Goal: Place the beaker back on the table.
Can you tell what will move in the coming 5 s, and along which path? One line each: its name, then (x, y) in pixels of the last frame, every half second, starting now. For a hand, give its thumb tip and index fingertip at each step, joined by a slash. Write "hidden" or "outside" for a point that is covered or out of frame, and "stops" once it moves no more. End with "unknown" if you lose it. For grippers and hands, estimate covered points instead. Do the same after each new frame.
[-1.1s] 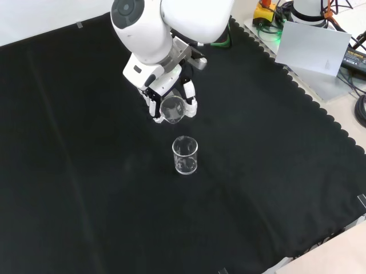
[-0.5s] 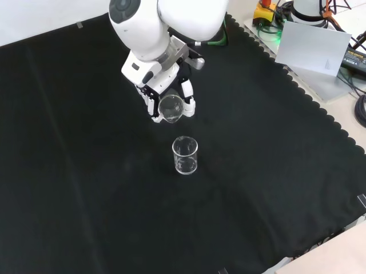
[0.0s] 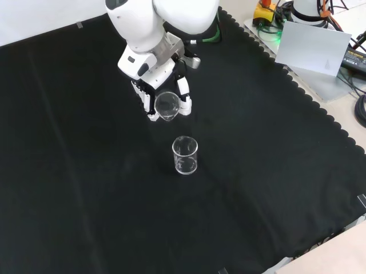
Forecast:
clear glass beaker: (168, 106) (165, 105) (163, 105) (162, 108) (162, 113) (163, 118) (163, 121) (163, 122) (162, 124) (161, 125) (156, 127)
white robot hand: (182, 112)/(155, 119) (181, 111)/(153, 118) (179, 111)/(150, 118) (178, 114)/(150, 121) (178, 118)/(150, 125) (179, 123)/(151, 129) (179, 125)/(151, 132) (179, 126)/(150, 133) (178, 127)/(150, 134) (176, 127)/(149, 134) (170, 128)/(141, 134)

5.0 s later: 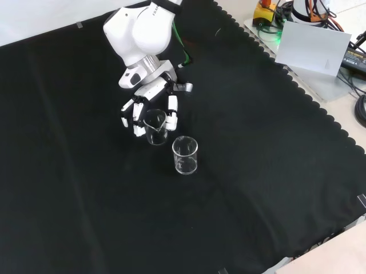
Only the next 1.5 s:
white robot hand: (170, 128)/(141, 134) (170, 125)/(139, 131) (168, 116)/(134, 120) (167, 108)/(132, 112)

